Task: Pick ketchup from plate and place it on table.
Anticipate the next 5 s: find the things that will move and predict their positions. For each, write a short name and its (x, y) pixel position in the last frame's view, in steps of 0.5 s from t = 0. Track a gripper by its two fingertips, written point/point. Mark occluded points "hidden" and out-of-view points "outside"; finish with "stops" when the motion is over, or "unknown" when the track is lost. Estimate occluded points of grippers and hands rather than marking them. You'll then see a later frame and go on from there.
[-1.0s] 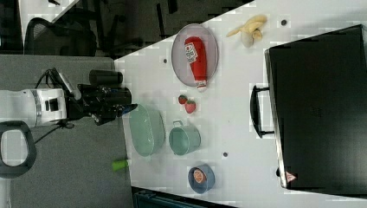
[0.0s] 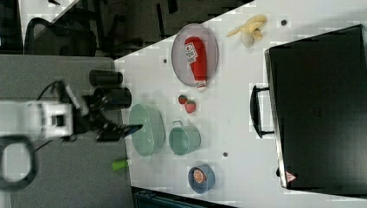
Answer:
red ketchup bottle: (197, 61) (197, 61) (197, 61) (197, 61) (197, 60) (198, 59) (196, 57) (191, 58) (174, 69) (156, 80) (187, 103)
black robot gripper: (142, 126)/(125, 127) (168, 111)/(153, 104) (187, 96)/(172, 86) (199, 81)/(185, 73) (210, 67)/(196, 61) (211, 61)/(200, 57) (208, 59)/(198, 56) (203, 59)/(193, 56) (187, 71)/(176, 68) (171, 83)/(159, 79) (200, 108)/(189, 103)

